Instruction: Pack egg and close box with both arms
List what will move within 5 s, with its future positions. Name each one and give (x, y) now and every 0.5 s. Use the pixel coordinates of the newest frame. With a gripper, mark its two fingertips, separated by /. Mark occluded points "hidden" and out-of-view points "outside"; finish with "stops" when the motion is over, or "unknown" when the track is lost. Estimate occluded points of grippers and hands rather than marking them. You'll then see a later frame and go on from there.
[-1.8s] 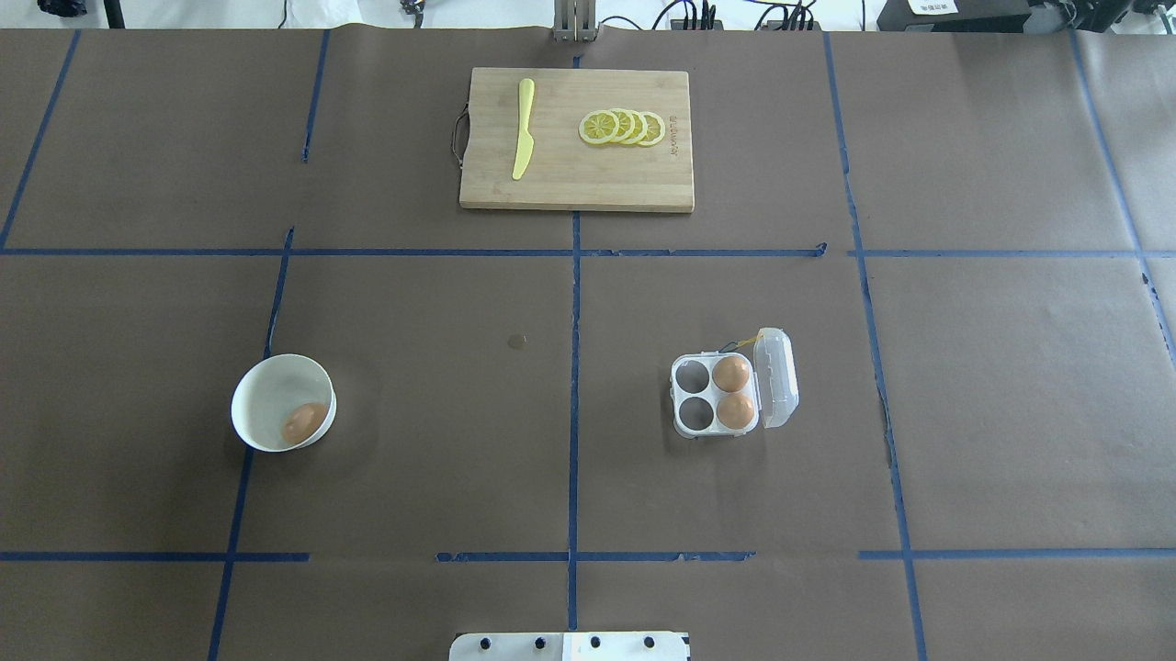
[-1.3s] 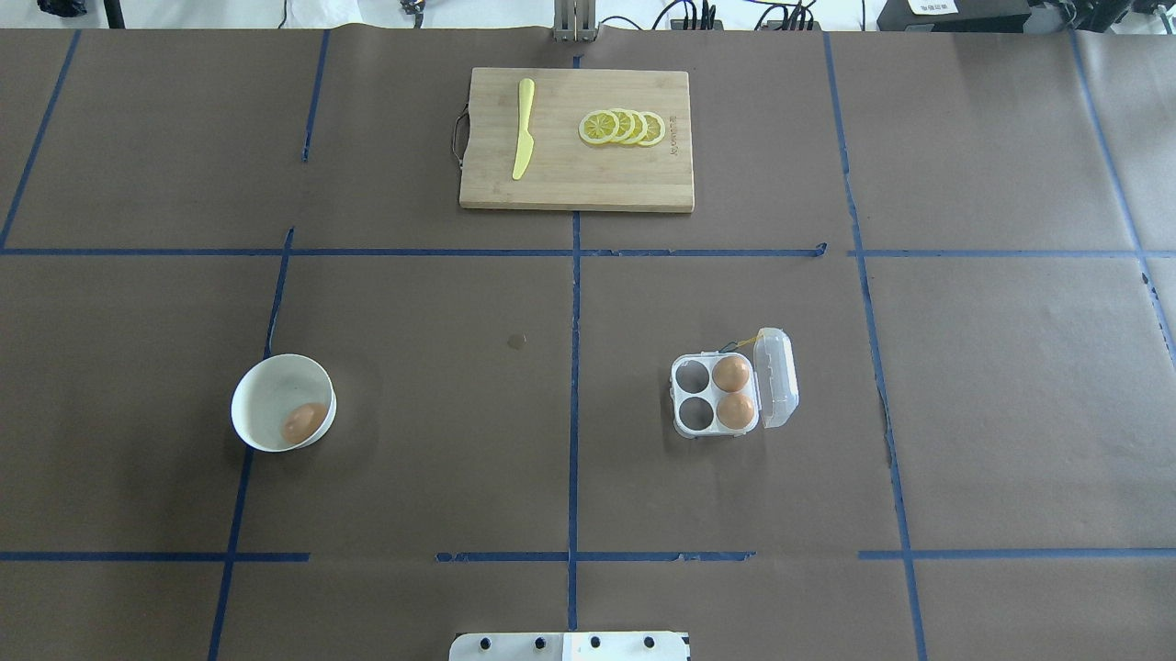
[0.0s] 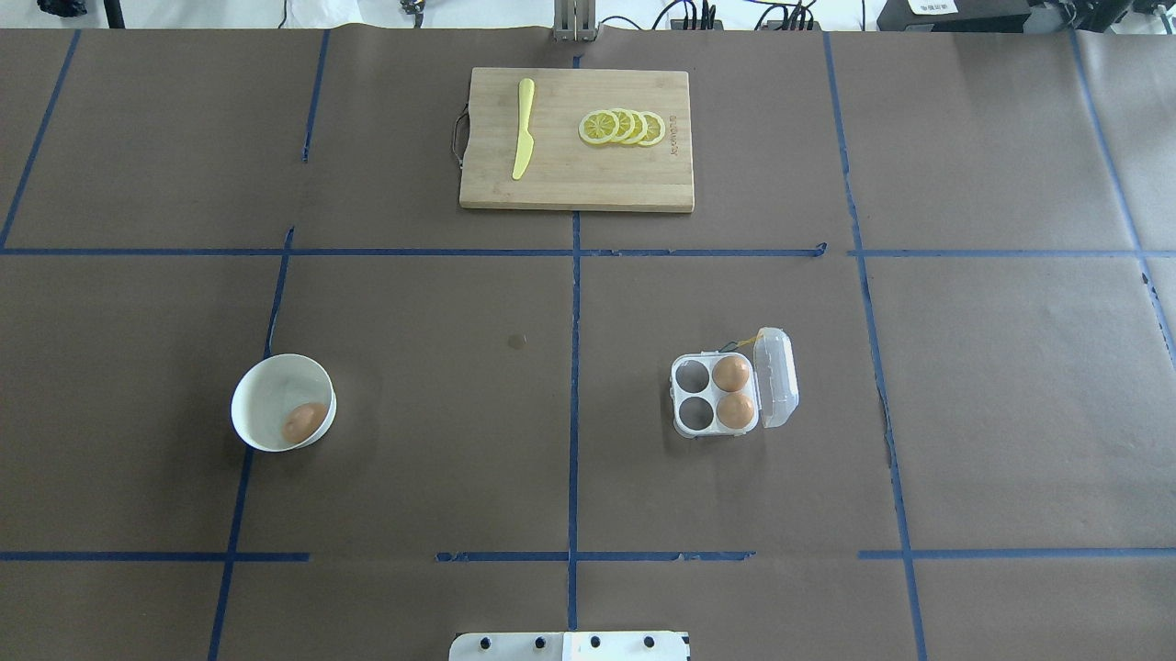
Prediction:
robot's left gripper: outside outside outside outside outside outside/(2, 180) (109, 221)/(158, 263) (227, 327)/(275, 351) (249, 376)/(291, 398) (259, 394)/(300, 417) (268, 405)/(309, 428)

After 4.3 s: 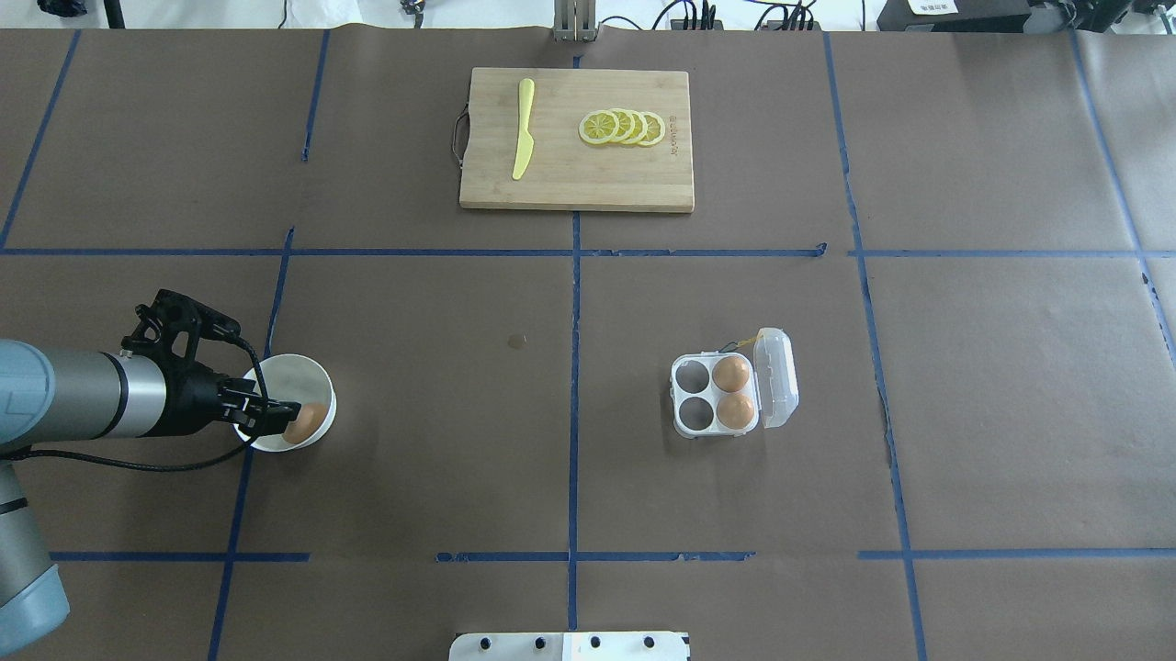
brown egg: (305, 422) (305, 422) (304, 421) (302, 418) (307, 411) (341, 349) (447, 301) (574, 313) (655, 350) (693, 376) (706, 388)
robot's left gripper: (256, 390)/(297, 412) (266, 402)/(307, 424) (275, 413)/(316, 436) (284, 417)/(318, 437) (292, 414)/(319, 430) (314, 353)/(340, 374) (446, 283)/(469, 309) (564, 305)/(586, 334) (653, 345)/(673, 379) (689, 365)/(708, 398) (697, 377)/(716, 410)

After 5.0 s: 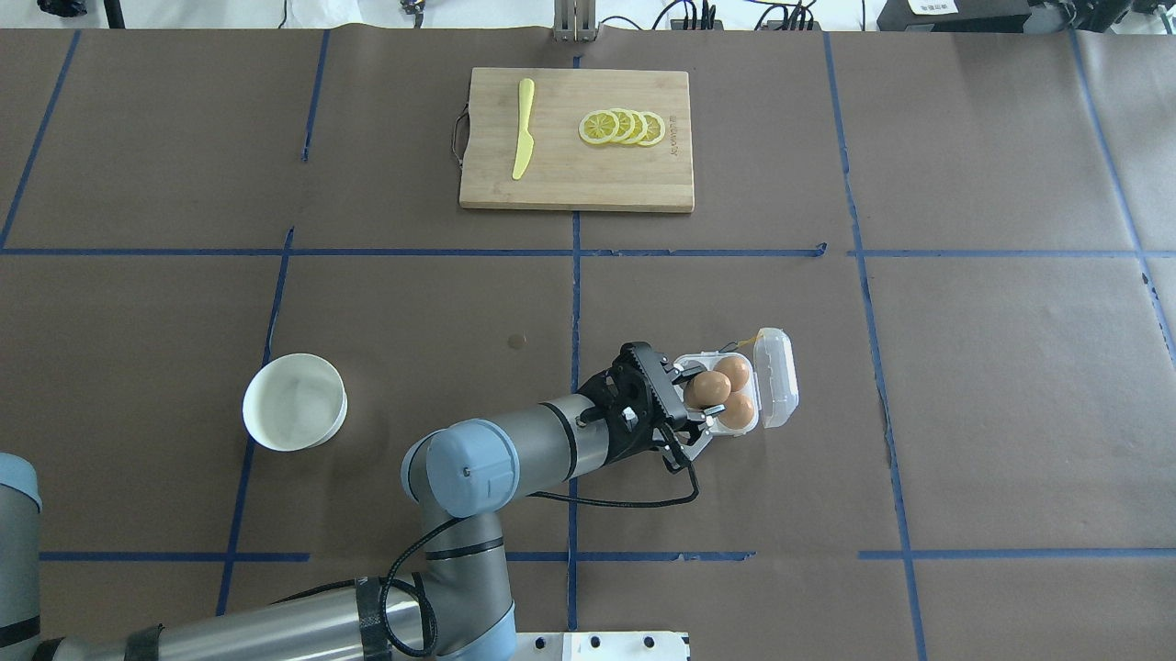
brown egg: (707, 389) (701, 406) stops
robot's left gripper: (698, 378)/(717, 411) (698, 375)/(721, 417) (691, 358)/(727, 423) (669, 302)/(705, 366) (458, 194)/(501, 254) (123, 68)/(182, 129) outside outside outside outside outside
robot's right gripper: outside outside outside outside outside outside outside outside (1094, 310)/(1162, 306) (905, 352)/(943, 353) (749, 359)/(749, 359)

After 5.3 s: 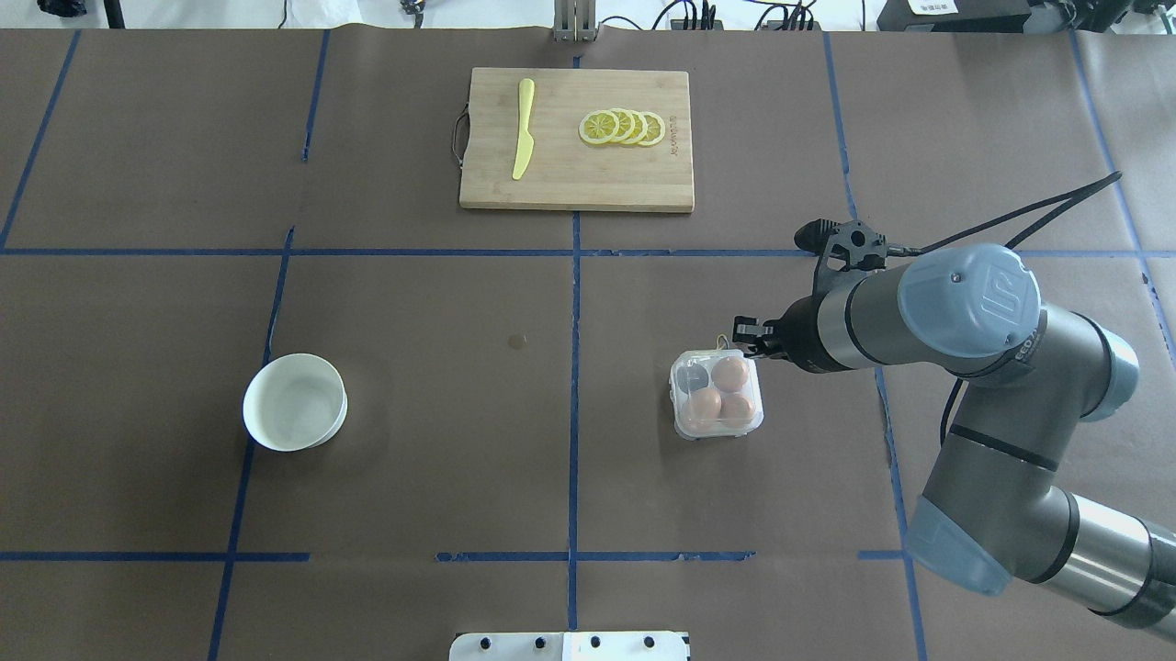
robot's right gripper: (745, 354)/(745, 354) (845, 324)/(846, 324) (1020, 288)/(1066, 280) outside outside outside stops

